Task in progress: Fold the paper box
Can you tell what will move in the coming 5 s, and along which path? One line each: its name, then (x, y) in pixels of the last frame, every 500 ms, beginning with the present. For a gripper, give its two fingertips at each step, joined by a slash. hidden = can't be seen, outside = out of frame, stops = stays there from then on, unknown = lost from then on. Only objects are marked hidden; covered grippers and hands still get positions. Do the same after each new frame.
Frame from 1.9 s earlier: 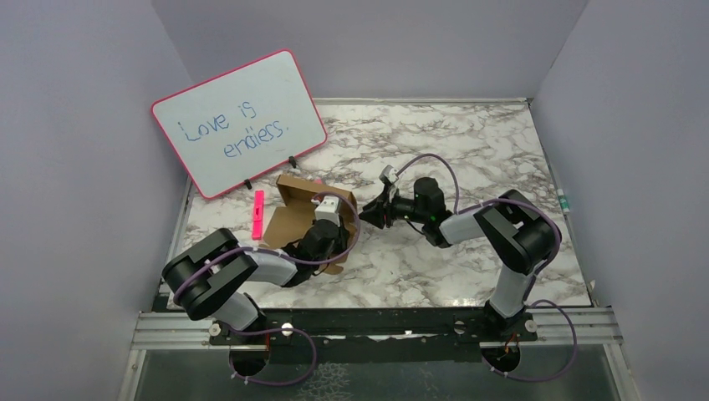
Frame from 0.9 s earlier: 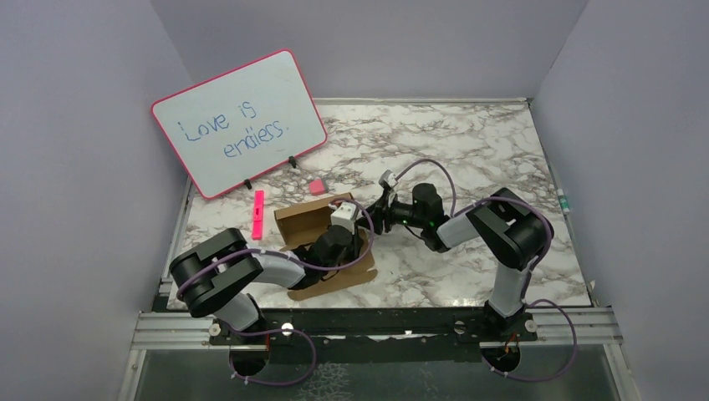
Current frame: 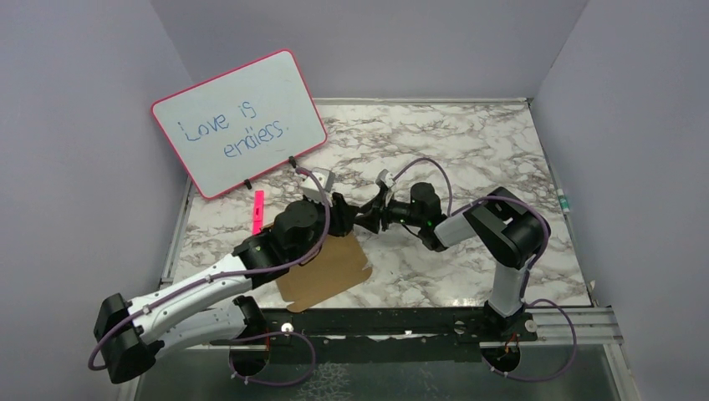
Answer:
brown cardboard box: (317, 254) (313, 255) (310, 257) (307, 258) (304, 260) (303, 260) (299, 258) (297, 257) (300, 256) (309, 256) (324, 256)
robot's left gripper: (346, 204)/(357, 207) (306, 192)/(319, 191) (314, 202)/(324, 202) (322, 204)/(330, 204) (326, 204)/(334, 204) (329, 204)/(336, 204) (310, 192)/(329, 192) (294, 204)/(315, 202) (306, 203)/(319, 202) (316, 204)/(329, 204) (324, 207)/(336, 207)
robot's right gripper: (352, 221)/(356, 211) (350, 223)/(354, 213) (344, 226)/(348, 214) (338, 233)/(342, 219) (335, 232)/(340, 217) (332, 233)/(338, 215) (332, 232)/(337, 214) (325, 226)/(331, 208) (323, 226)/(328, 208) (323, 218)/(326, 209) (335, 212)/(337, 209)

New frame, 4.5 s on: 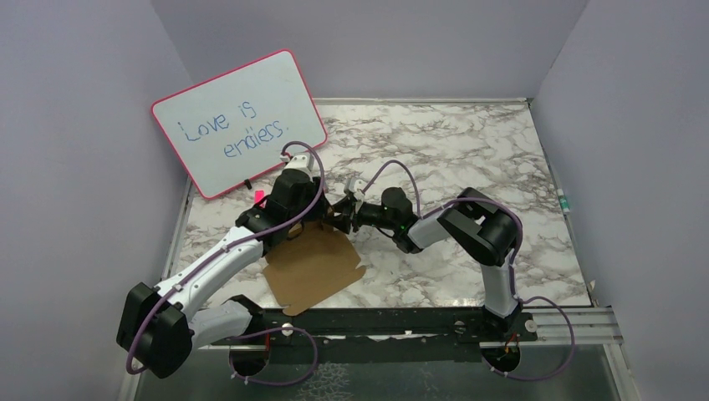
brown cardboard box: (309, 256) (324, 256) (339, 257) (338, 253) (338, 253) (340, 251) (341, 251) (339, 250) (340, 246) (338, 240) (341, 238)
robot's left gripper: (316, 204)/(329, 204) (324, 207)/(336, 207) (329, 203)/(344, 203) (335, 200)/(347, 200) (336, 198)/(347, 199) (339, 199)/(350, 199) (343, 204)/(353, 204) (338, 203)/(353, 203) (340, 201)/(357, 199) (331, 192)/(349, 189) (340, 194)/(354, 190)
robot's right gripper: (323, 218)/(327, 209) (335, 212)/(337, 209) (343, 210)/(344, 207) (348, 209)/(350, 206) (352, 213)/(354, 211) (350, 212)/(352, 209) (349, 208)/(352, 205) (351, 208)/(352, 207) (354, 204)/(355, 203) (353, 199)/(355, 198) (354, 193)/(356, 191)

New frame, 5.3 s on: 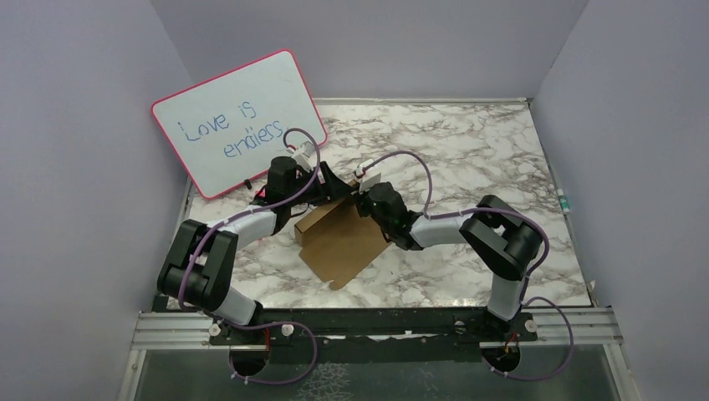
brown cardboard box: (342, 236) (345, 230) (348, 226) (351, 222) (352, 222) (353, 228) (356, 236) (358, 236) stops
robot's right gripper: (354, 191)/(357, 190) (356, 188)/(361, 186) (359, 194)/(364, 191) (356, 190)/(365, 183) (363, 186)/(375, 179) (360, 181)/(362, 180) (365, 202)/(370, 198) (366, 202)/(371, 196) (366, 196)/(369, 193) (369, 191)/(370, 190) (371, 189)/(373, 189)

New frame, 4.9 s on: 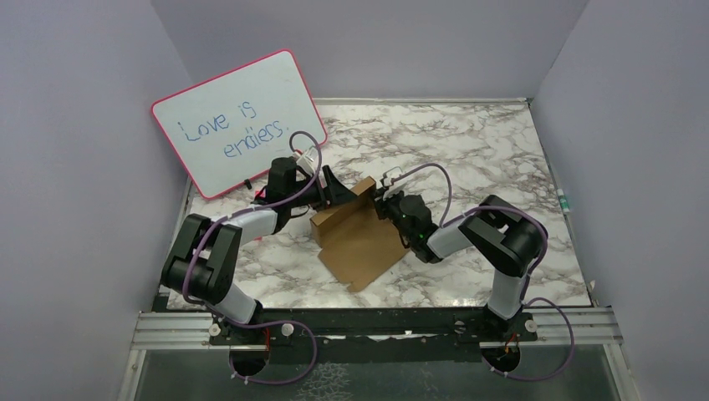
brown cardboard box: (360, 233) (362, 233) (364, 233) (365, 233) (367, 233) (366, 227) (354, 217) (342, 220) stops
robot's left gripper: (346, 201)/(357, 196) (346, 203)/(357, 198) (333, 176)/(350, 174) (335, 195)/(361, 203) (338, 196)/(354, 205) (343, 192)/(346, 194) (316, 189)/(318, 189) (320, 215)/(329, 215) (307, 198)/(328, 196) (341, 190)/(364, 192) (346, 192)/(366, 195)
robot's right gripper: (371, 190)/(373, 189) (369, 190)/(374, 188) (376, 192)/(393, 186) (397, 208)/(424, 203) (414, 208)/(442, 207) (423, 207)/(450, 208) (421, 196)/(450, 193) (389, 188)/(418, 179) (381, 198)/(409, 188) (396, 205)/(425, 198) (395, 202)/(423, 196)

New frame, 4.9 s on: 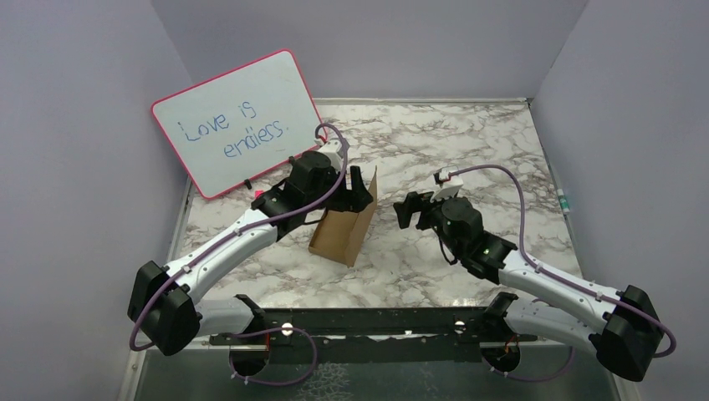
brown cardboard box: (346, 224) (343, 218) (336, 219) (339, 222) (342, 217) (344, 212) (345, 212) (344, 210) (343, 207) (341, 217) (337, 219)
robot's left gripper: (351, 195)/(372, 198) (323, 199)/(344, 199) (309, 214)/(333, 209) (322, 230)/(343, 224) (341, 235)/(362, 231) (299, 197)/(328, 193) (284, 182)/(306, 170) (299, 173)/(317, 163) (312, 177)/(329, 168) (306, 179)/(326, 172) (267, 194)/(295, 189)
robot's right gripper: (396, 202)/(424, 197) (385, 208)/(411, 200) (364, 218)/(388, 212) (349, 211)/(372, 207) (335, 194)/(355, 184) (374, 187)/(399, 178) (391, 228)/(410, 214) (376, 232)/(389, 212) (377, 216)/(382, 209) (385, 201)/(385, 200) (377, 207)/(383, 195)

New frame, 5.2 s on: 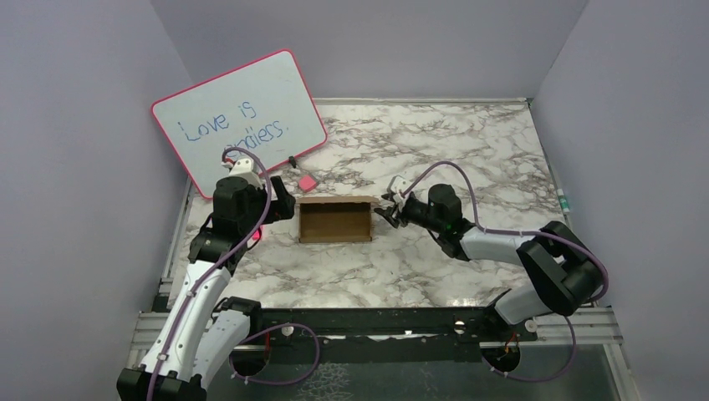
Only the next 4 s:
brown cardboard box: (336, 219) (342, 219) (347, 219) (351, 216) (354, 212) stops
robot's left gripper: (264, 202)/(293, 198) (260, 194)/(291, 198) (278, 180)/(304, 193) (286, 187)/(307, 202) (294, 193)/(311, 207) (309, 184)/(319, 196) (320, 187)/(321, 188) (320, 185)/(322, 185) (324, 184)/(327, 184)
robot's right gripper: (374, 208)/(380, 197) (378, 198)/(379, 196) (384, 193)/(384, 192) (390, 189)/(390, 188) stops

